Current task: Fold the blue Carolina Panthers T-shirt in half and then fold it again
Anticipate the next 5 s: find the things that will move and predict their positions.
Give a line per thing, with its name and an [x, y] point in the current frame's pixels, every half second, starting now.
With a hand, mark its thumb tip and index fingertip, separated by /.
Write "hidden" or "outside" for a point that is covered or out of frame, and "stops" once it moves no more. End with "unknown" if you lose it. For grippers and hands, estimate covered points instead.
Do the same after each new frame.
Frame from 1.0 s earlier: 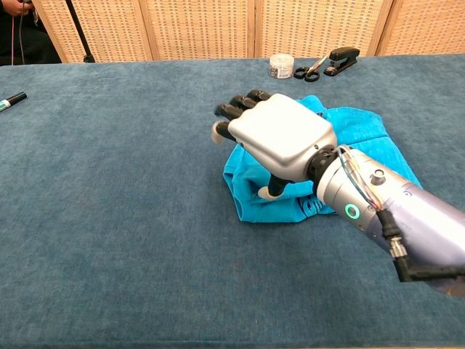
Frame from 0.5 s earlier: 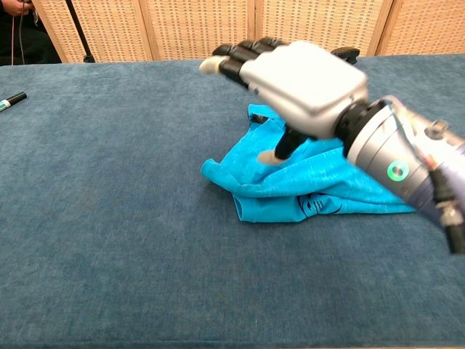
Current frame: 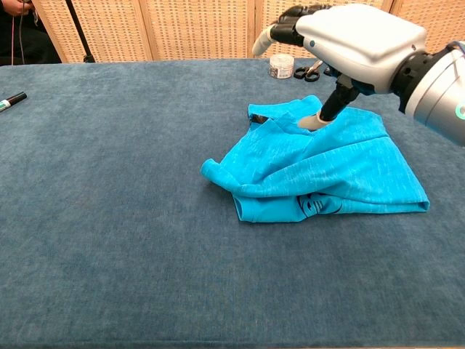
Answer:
blue Carolina Panthers T-shirt: [322, 164] [322, 164] [322, 164] [322, 164] [322, 164] [322, 164] [322, 164] [320, 163] [319, 162] [314, 161] [313, 161]
robot hand: [300, 124]/[255, 53] [285, 109]/[251, 63] [286, 119]/[262, 84] [285, 134]/[270, 111] [284, 134]/[277, 115] [281, 136]/[275, 118] [276, 132]/[275, 120] [270, 119]/[274, 114] [262, 115]/[266, 111] [241, 113]/[245, 109] [235, 118]/[234, 107]

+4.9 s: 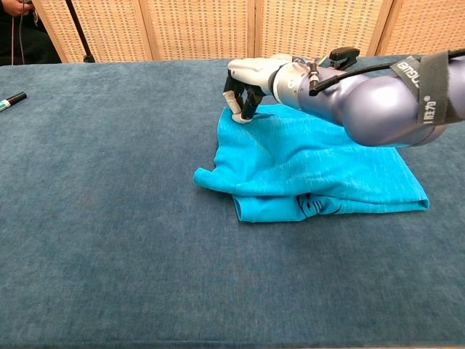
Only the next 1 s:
robot hand: [234, 117]/[238, 113] [240, 121]/[221, 83] [276, 84]/[254, 29]

